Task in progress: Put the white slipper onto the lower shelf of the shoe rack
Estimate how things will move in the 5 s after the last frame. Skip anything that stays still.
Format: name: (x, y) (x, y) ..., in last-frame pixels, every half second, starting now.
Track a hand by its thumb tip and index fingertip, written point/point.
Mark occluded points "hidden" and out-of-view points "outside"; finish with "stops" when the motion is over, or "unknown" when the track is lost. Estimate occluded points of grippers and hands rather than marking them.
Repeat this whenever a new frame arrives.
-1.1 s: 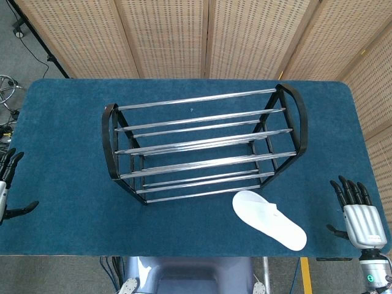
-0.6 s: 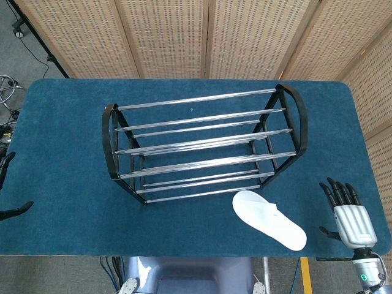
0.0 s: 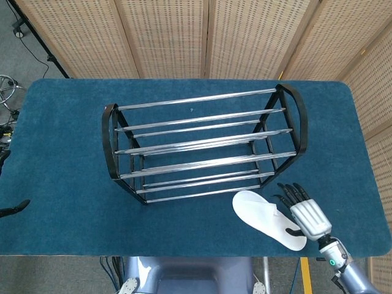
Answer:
white slipper: (269, 220) (269, 220) (269, 220) (263, 226) (255, 225) (244, 217) (238, 210) (235, 204) (234, 194) (231, 187) (225, 184)
right robot hand: (286, 230)/(274, 195) (275, 224)/(263, 200) (268, 225)/(254, 205) (266, 222)/(258, 213) (260, 221)/(252, 212) (251, 216)/(243, 207) (243, 209)/(236, 199) (239, 200)/(233, 191) (238, 189)/(233, 180) (234, 183)/(230, 174) (228, 181)/(224, 172)

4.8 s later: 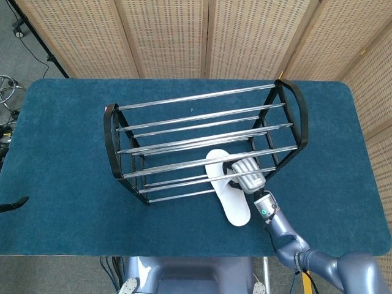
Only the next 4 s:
white slipper: (227, 186) (222, 180) (223, 171) stops
left robot hand: (28, 197)/(8, 149) (26, 197)/(6, 148) (26, 197)/(5, 148) (26, 197)/(5, 148) (26, 197)/(6, 148) (28, 197)/(8, 148) (30, 198)/(10, 149) (32, 200)/(14, 151) (31, 205)/(13, 156)
right robot hand: (230, 183)/(225, 174) (226, 178)/(221, 168) (226, 167)/(224, 156) (227, 170)/(218, 144) (225, 178)/(218, 151) (226, 188)/(220, 161) (239, 205)/(230, 179) (266, 218)/(257, 193) (302, 217)/(295, 188)

